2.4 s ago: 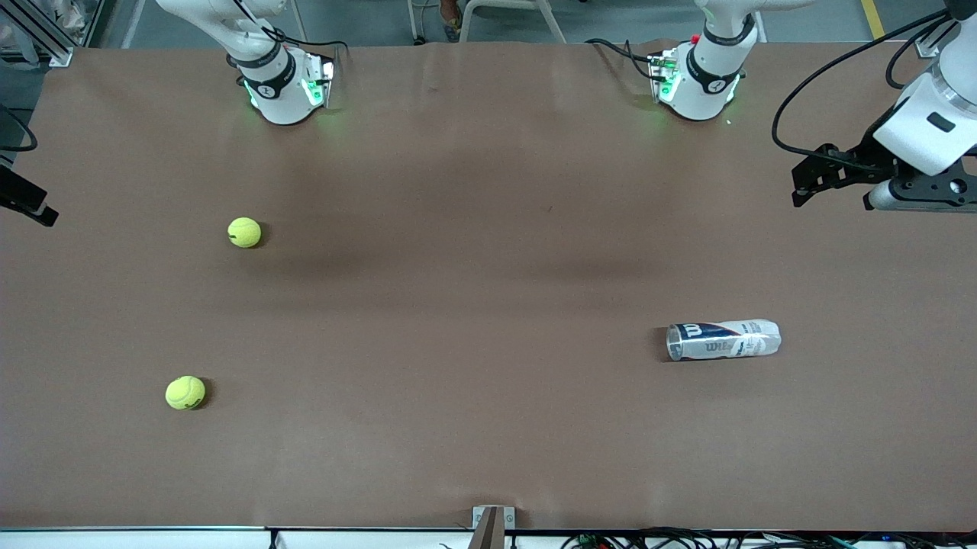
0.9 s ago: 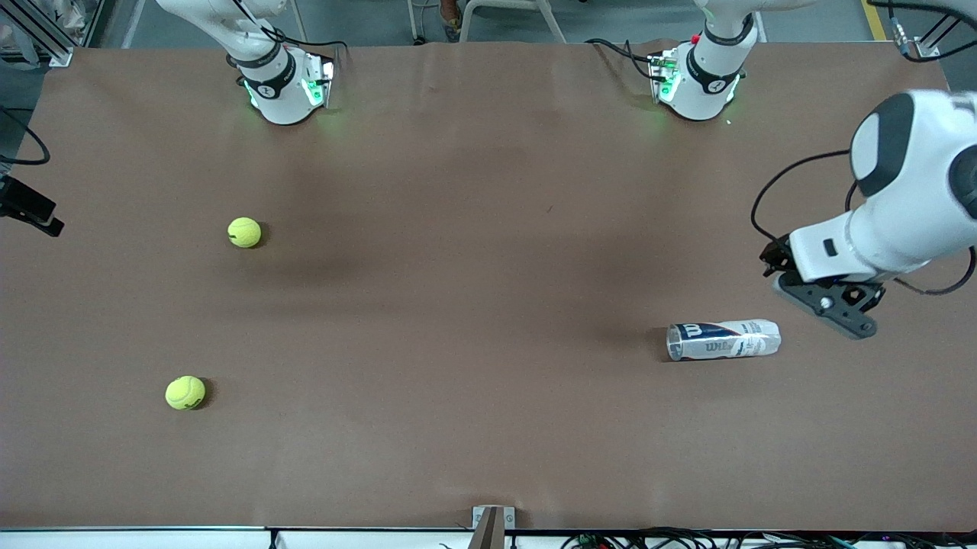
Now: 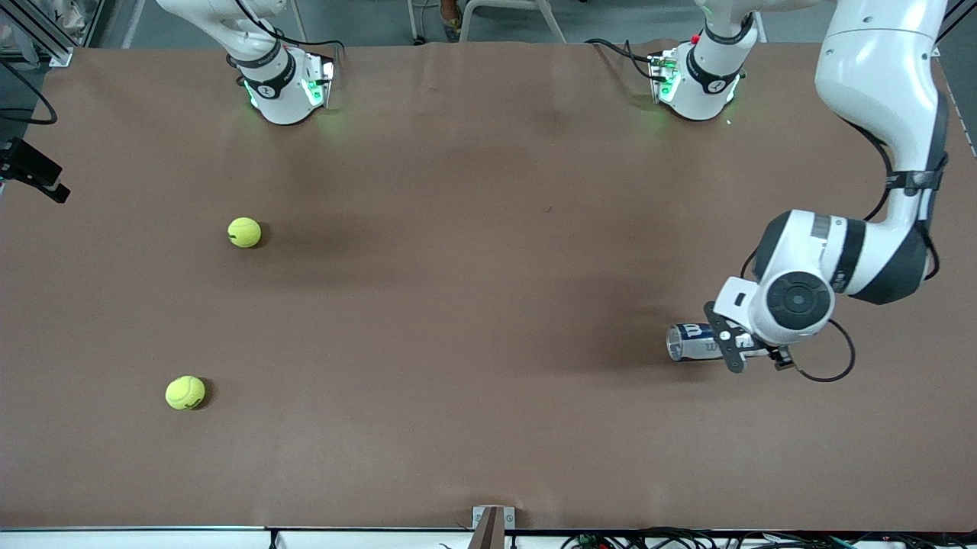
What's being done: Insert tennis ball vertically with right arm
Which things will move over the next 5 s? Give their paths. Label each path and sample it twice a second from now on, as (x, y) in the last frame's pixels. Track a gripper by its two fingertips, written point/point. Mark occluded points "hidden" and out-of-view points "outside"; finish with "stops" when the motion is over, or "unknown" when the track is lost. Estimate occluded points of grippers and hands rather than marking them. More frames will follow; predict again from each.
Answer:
clear tennis ball can with white label: (724, 340) (724, 340) (724, 340) (724, 340) (724, 340) (724, 340) (722, 343) (681, 333) (625, 338) (559, 335) (513, 325)
robot's left gripper: (753, 309)/(772, 352) (733, 314)/(745, 356) (744, 323)/(755, 364) (735, 321)/(747, 360) (729, 319)/(739, 355) (732, 324)/(741, 353) (731, 326)/(739, 353) (694, 321)/(690, 351) (636, 319)/(635, 349) (566, 337)/(569, 367) (509, 316)/(517, 345)
robot's right gripper: (1, 192)/(65, 198) (5, 189)/(68, 196) (5, 190)/(69, 196) (8, 190)/(71, 196) (61, 210)/(117, 216) (148, 223)/(192, 226) (181, 221)/(222, 224) (201, 227)/(239, 230) (208, 226)/(246, 229) (218, 228)/(254, 231) (221, 227)/(258, 231)

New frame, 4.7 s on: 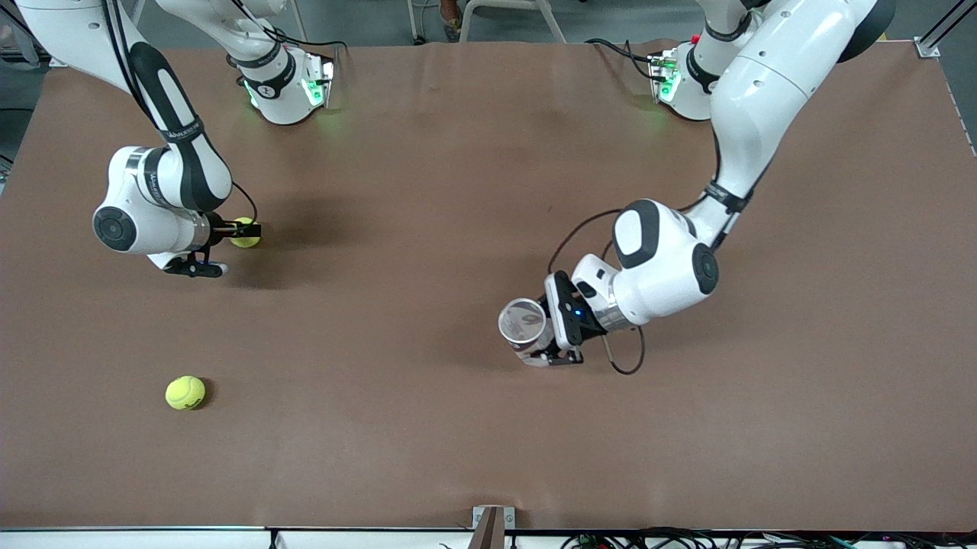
yellow tennis ball: (244, 232) (244, 232) (244, 232) (227, 246) (236, 273) (317, 289) (389, 300) (462, 312) (481, 317) (487, 320) (492, 323)
clear tennis ball can with white label: (528, 331) (509, 325) (500, 325) stops
robot's left gripper: (529, 325)/(535, 355) (499, 314)/(508, 343) stops
robot's right gripper: (219, 226)/(256, 229) (223, 230)/(259, 233) (232, 231)/(257, 234) (221, 241)/(247, 243) (202, 280)/(232, 280) (334, 316)/(361, 309) (442, 325)/(470, 318) (465, 316)/(492, 309) (467, 323)/(494, 316) (477, 321)/(505, 315) (471, 325)/(510, 316)

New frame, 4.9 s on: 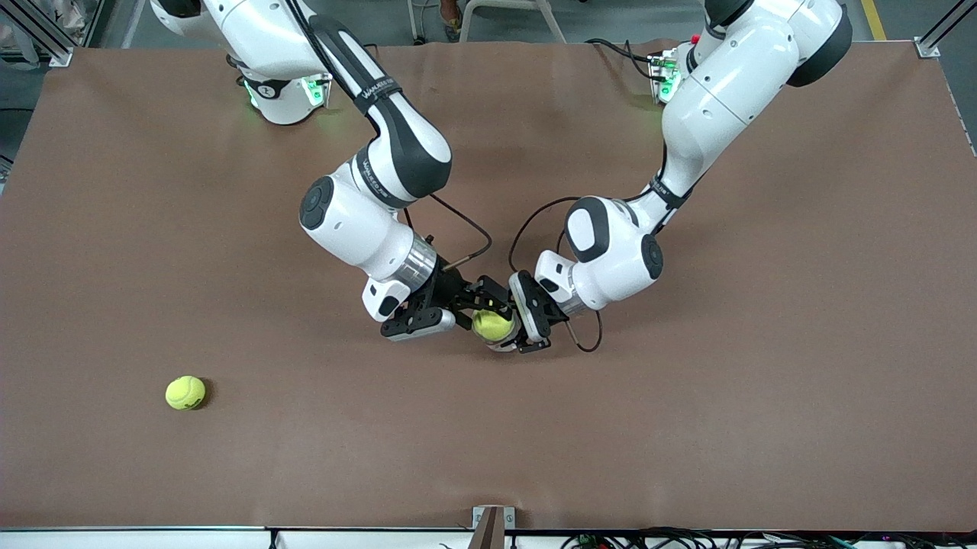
robot's right gripper: (473, 325)/(508, 317) (447, 337)/(487, 330) (233, 375)/(274, 363) (164, 373)/(200, 344) (158, 401)/(191, 365) (143, 404)/(177, 367) (138, 412)/(171, 373) (149, 407)/(180, 369) (163, 404)/(192, 368) stops

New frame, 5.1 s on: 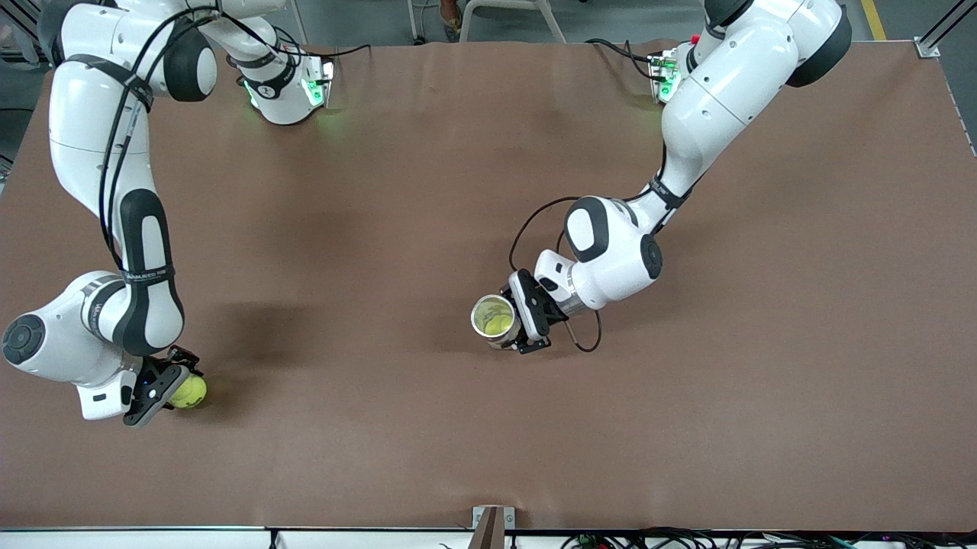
yellow tennis ball: (186, 390) (195, 384) (205, 378) (247, 363) (364, 335) (445, 321) (469, 320) (481, 318) (488, 316) (493, 318) (498, 319)
robot's right gripper: (170, 404)/(196, 374) (170, 406)/(197, 377) (174, 403)/(196, 380) (221, 374)/(245, 354) (370, 327)/(398, 318) (438, 315)/(468, 315) (460, 317)/(488, 321) (470, 312)/(498, 317) (472, 312)/(502, 317) (467, 312)/(507, 319) (400, 324)/(441, 334)

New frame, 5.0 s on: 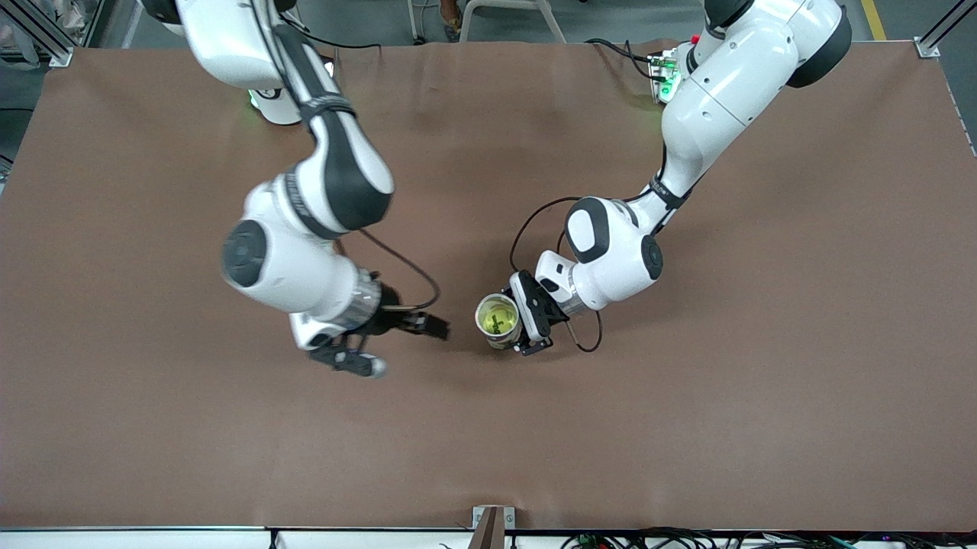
robot's left gripper: (494, 311)/(506, 346) (503, 309)/(518, 348) (526, 312)/(540, 351) (580, 330)/(598, 370) (671, 360)/(699, 396) (695, 361)/(741, 376) (749, 306)/(807, 310) (821, 215)/(886, 213) (837, 180)/(902, 175) (819, 169)/(883, 165) (809, 168)/(874, 166)
robot's right gripper: (404, 324)/(446, 334) (245, 300)/(294, 310) (137, 263)/(187, 277) (56, 260)/(113, 272) outside/(45, 248) outside/(50, 250) (3, 219)/(67, 223) (7, 206)/(71, 210) stops

